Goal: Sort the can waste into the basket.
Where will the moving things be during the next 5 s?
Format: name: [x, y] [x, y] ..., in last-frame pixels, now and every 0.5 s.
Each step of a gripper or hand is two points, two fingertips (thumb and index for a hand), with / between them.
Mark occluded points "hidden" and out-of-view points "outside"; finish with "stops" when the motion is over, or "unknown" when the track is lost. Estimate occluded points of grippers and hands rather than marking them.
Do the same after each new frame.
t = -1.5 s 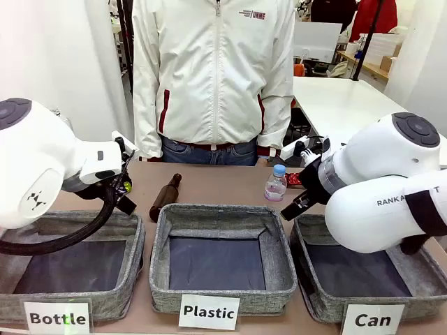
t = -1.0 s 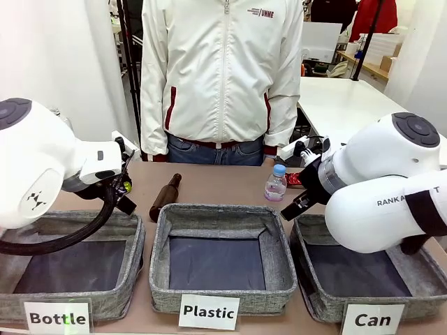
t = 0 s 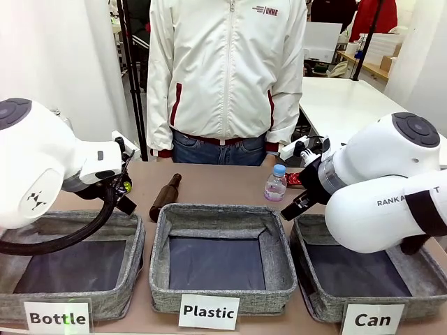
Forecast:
brown glass bottle: [165, 199] [165, 199] [165, 199] [165, 199] [165, 199] [165, 199] [165, 199] [186, 163] [153, 161] [131, 199] [109, 237]
hand on the left: [170, 172]/[164, 181] [170, 172]/[164, 181] [170, 172]/[165, 181] [172, 175]/[163, 184] [174, 179]/[160, 189] [176, 183]/[158, 194] [180, 200]/[151, 210] [181, 153]/[198, 165] [138, 151]/[170, 168] [136, 171]/[146, 188] [133, 190]/[122, 207]
robot's left gripper: [132, 212]/[107, 195] [137, 218]/[112, 202] [98, 195]/[84, 190] outside outside outside outside [39, 142]/[35, 136] [83, 145]/[71, 135] [36, 132]/[27, 125] outside
robot's right gripper: [307, 198]/[284, 214] [311, 197]/[287, 213] [339, 191]/[325, 185] [443, 182]/outside outside stops

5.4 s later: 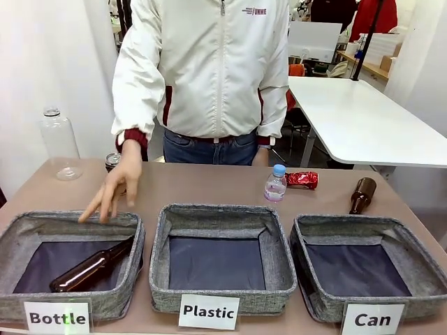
large clear plastic bottle: [60, 144] [60, 144] [60, 144] [60, 144] [60, 144] [60, 144] [60, 144] [72, 142] [144, 134] [205, 147] [212, 170]
hand on the left: [131, 205]/[103, 223] [171, 166]/[163, 177] [166, 161]/[163, 170] [151, 161]/[147, 170] [148, 150]/[146, 158] [125, 140]/[120, 139] [74, 133]/[58, 110] [80, 144]/[55, 130] [155, 125]/[128, 126] [196, 147]/[221, 156] [206, 158]/[231, 170]
hand on the right: [253, 165]/[257, 174] [241, 165]/[245, 174] [236, 164]/[240, 174] [236, 164]/[240, 174] [237, 166]/[241, 175] [240, 167]/[244, 176] [247, 167]/[251, 176] [251, 167]/[254, 177] [258, 168]/[261, 177] [273, 170]/[276, 179] [275, 169]/[278, 178]
robot's left gripper: outside [16, 140]/[6, 135] [91, 159]/[73, 147] [95, 161]/[76, 149] [102, 175]/[85, 161] [109, 187]/[96, 174] [29, 172]/[20, 157] outside outside outside outside

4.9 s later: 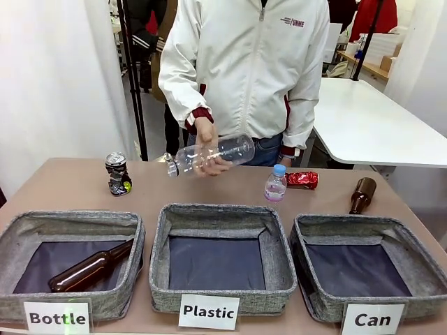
large clear plastic bottle: [211, 156] [215, 228] [215, 274] stops
crushed black can: [119, 174] [119, 174] [119, 174] [119, 174] [119, 174] [119, 174] [119, 174] [119, 174] [120, 174] [121, 173] [102, 171]
hand on the left: [205, 155]/[230, 165] [210, 168]/[233, 188] [210, 158]/[233, 167] [195, 161]/[198, 169] [178, 164]/[171, 173] [165, 167]/[160, 176] [163, 168]/[159, 177] [163, 170]/[159, 178] [168, 168]/[163, 177] [184, 169]/[178, 178] [189, 168]/[182, 177]
hand on the right: [276, 169]/[279, 178] [274, 168]/[277, 177] [271, 168]/[274, 177] [261, 167]/[264, 176] [253, 166]/[257, 175] [251, 165]/[254, 174] [252, 167]/[256, 176] [255, 167]/[258, 176] [258, 166]/[261, 175] [267, 164]/[270, 173] [293, 178]/[303, 184]
robot's left gripper: outside [33, 179]/[31, 160] [55, 181]/[50, 164] [71, 185]/[66, 169] [95, 190]/[90, 176] [110, 186]/[106, 174] [117, 190]/[114, 178] [123, 190]/[120, 178] [126, 187]/[126, 176] [135, 182]/[134, 180] [133, 181]/[133, 179]

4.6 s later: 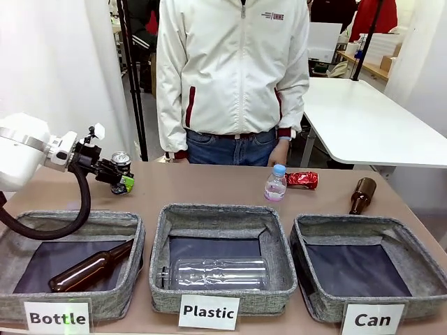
crushed black can: [122, 173] [97, 170] [72, 167] [56, 173] [56, 191] [153, 213] [271, 226] [322, 224] [374, 222] [381, 233] [368, 264]
brown glass bottle: [361, 198] [361, 198] [361, 198] [349, 185] [317, 153] [268, 132] [218, 128] [185, 138] [152, 148] [89, 172] [69, 228]
hand on the left: [188, 169]/[182, 178] [189, 167]/[183, 176] [189, 166]/[184, 175] [191, 165]/[185, 174] [192, 166]/[186, 175] [206, 145]/[203, 154] [211, 129]/[209, 137] [191, 141]/[182, 147] [170, 154]/[156, 157] [108, 175]/[84, 180] [91, 220]/[60, 227]
hand on the right: [269, 164]/[272, 172] [300, 181]/[310, 187] [330, 198]/[348, 202] [336, 191]/[356, 197] [304, 148]/[319, 162] [255, 127]/[264, 140] [219, 124]/[224, 133] outside outside outside outside
robot's left gripper: [134, 182]/[134, 179] [133, 181]/[133, 179] [117, 170]/[117, 170] [56, 205]/[58, 203] [58, 208]/[60, 206] [140, 261]/[143, 257] [307, 244]/[309, 239] [370, 226]/[370, 223] [382, 236]/[383, 233] [380, 245]/[381, 240] [379, 252]/[380, 236]

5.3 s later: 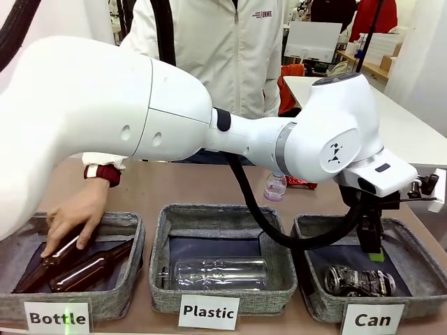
small water bottle with blue cap: [275, 188] [275, 188] [275, 188] [275, 188] [275, 188] [275, 188] [275, 188] [275, 188] [275, 188] [274, 188] [263, 183]
hand on the left: [80, 247]/[45, 255] [135, 183]/[117, 191] [166, 154]/[160, 161] [163, 166]/[158, 174] outside outside outside outside outside [177, 168]/[172, 177] [177, 167]/[172, 176]
hand on the right: outside outside [249, 166]/[252, 175] [248, 165]/[251, 174] [251, 164]/[255, 173] [254, 164]/[258, 173] [257, 164]/[262, 173] [262, 154]/[266, 162] [268, 140]/[276, 152] [258, 170]/[289, 194] [256, 175]/[264, 192]
robot's left gripper: [379, 254]/[380, 230] [362, 245]/[362, 216] [333, 226]/[332, 200] [267, 186]/[270, 171] [94, 130]/[112, 143] outside/[22, 182] [13, 150]/[40, 172] stops
robot's right gripper: outside outside outside outside [419, 193]/[435, 162] [402, 190]/[414, 155] [403, 190]/[417, 154] [403, 190]/[417, 154] [399, 189]/[408, 155] [374, 164]/[361, 140] [436, 206]/[430, 177]

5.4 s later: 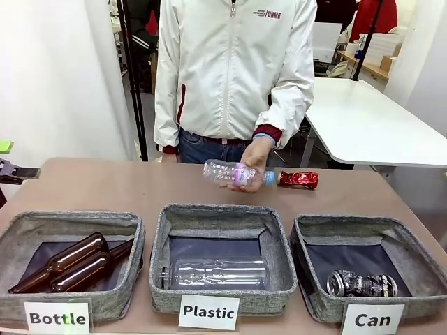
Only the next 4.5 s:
small water bottle with blue cap: [237, 174] [208, 235] [201, 248] stops
hand on the left: [176, 166]/[170, 175] [173, 166]/[167, 175] [167, 170]/[162, 179] outside outside outside outside outside [186, 170]/[181, 179] [189, 169]/[183, 178]
hand on the right: [247, 165]/[223, 185] [247, 172]/[214, 177] [226, 155]/[219, 162] [236, 158]/[239, 167] [253, 166]/[256, 175] [255, 167]/[258, 176] [256, 166]/[259, 175] [260, 166]/[264, 175] [269, 166]/[272, 175] [274, 167]/[278, 175]
robot's right gripper: [446, 208]/[444, 179] [419, 192]/[406, 169] [363, 168]/[341, 153] [365, 168]/[343, 152] [336, 159]/[313, 150] [317, 161]/[292, 157] [315, 152]/[291, 154] [318, 155]/[312, 167] [318, 155]/[318, 168] [313, 155]/[314, 170]

